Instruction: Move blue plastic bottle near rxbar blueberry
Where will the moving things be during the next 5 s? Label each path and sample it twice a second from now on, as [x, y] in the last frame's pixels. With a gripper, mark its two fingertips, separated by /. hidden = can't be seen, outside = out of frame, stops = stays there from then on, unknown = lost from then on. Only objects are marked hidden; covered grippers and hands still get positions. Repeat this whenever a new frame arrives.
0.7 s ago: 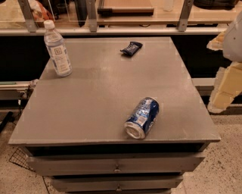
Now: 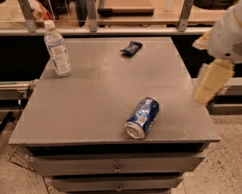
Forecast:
clear plastic water bottle: [58, 50] [58, 50] [58, 50] [58, 50] [58, 50] [58, 50] [58, 50] [58, 50] [58, 50] [60, 50] [74, 44]
robot gripper: [197, 103]/[194, 45] [146, 91]/[151, 39] [123, 84]/[132, 34] [115, 80]/[127, 33] [97, 74]/[114, 32] [74, 66]/[96, 31] [51, 58]/[79, 30] [41, 60]/[72, 34] [39, 57]/[60, 38] [42, 52]/[55, 40] [58, 46]/[70, 35]

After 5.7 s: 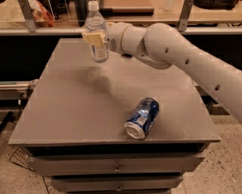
clear plastic water bottle: [97, 33] [111, 26] [125, 24] [139, 24] [153, 24] [152, 25] [156, 25] [154, 28] [152, 30] stops
robot gripper: [83, 36]/[95, 26] [98, 27]/[110, 19] [113, 24]/[123, 16] [127, 24]/[137, 16] [142, 23]/[150, 16] [141, 24]/[150, 17] [145, 25]/[153, 18] [143, 27]/[151, 20] [141, 28]/[150, 22] [140, 30]/[149, 23] [137, 34]/[154, 25]

